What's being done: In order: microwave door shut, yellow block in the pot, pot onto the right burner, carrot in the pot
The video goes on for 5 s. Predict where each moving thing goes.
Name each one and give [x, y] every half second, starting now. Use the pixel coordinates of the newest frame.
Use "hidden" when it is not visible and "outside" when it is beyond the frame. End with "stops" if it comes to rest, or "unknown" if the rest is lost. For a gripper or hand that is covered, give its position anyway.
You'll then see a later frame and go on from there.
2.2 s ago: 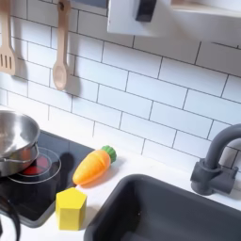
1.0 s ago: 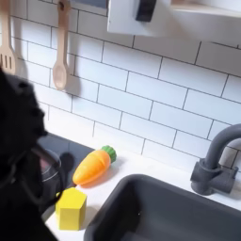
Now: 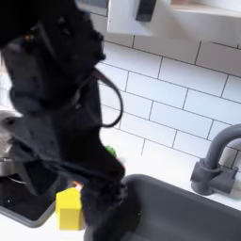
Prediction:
white microwave door: [175, 19] [175, 19] [175, 19] [176, 17] [177, 15] [178, 14] [179, 12] [181, 11] [184, 10] [186, 9] [186, 9]
gripper: [68, 194] [99, 180] [121, 162] [143, 144] [149, 131] [151, 112] [154, 106] [153, 103] [152, 98] [155, 97] [135, 113]

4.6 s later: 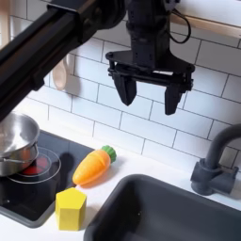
yellow pentagonal block: [71, 209] [71, 209] [71, 209] [71, 209] [71, 209] [71, 209] [71, 209] [71, 209] [71, 209] [72, 207] [65, 169]
gripper: [155, 97] [126, 116] [100, 147] [87, 173] [73, 183] [69, 198] [64, 203] [68, 210] [72, 206] [71, 206] [70, 166]

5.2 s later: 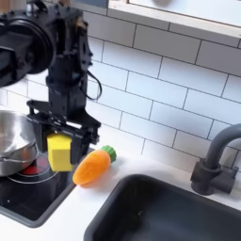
yellow pentagonal block: [61, 152] [35, 128] [20, 119] [12, 116] [8, 126] [5, 150] [4, 156] [16, 165] [34, 178] [40, 183] [40, 183]
steel pot: [3, 143] [3, 143] [3, 143] [3, 143] [3, 143] [3, 143] [5, 145] [15, 153] [31, 166] [37, 172] [38, 172]
gripper: [64, 146] [38, 118] [25, 114] [17, 109] [14, 113] [10, 125] [10, 136] [27, 147] [43, 160] [54, 152] [79, 126]

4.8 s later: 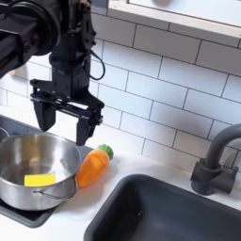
orange toy carrot: [94, 166] [94, 166] [94, 166] [96, 167] [99, 169] [100, 169] [99, 171] [109, 153] [97, 144] [69, 126] [51, 136]
gripper: [69, 128] [99, 131] [111, 141] [108, 148] [106, 161] [106, 163] [107, 163] [117, 142] [109, 141] [72, 107] [58, 120]

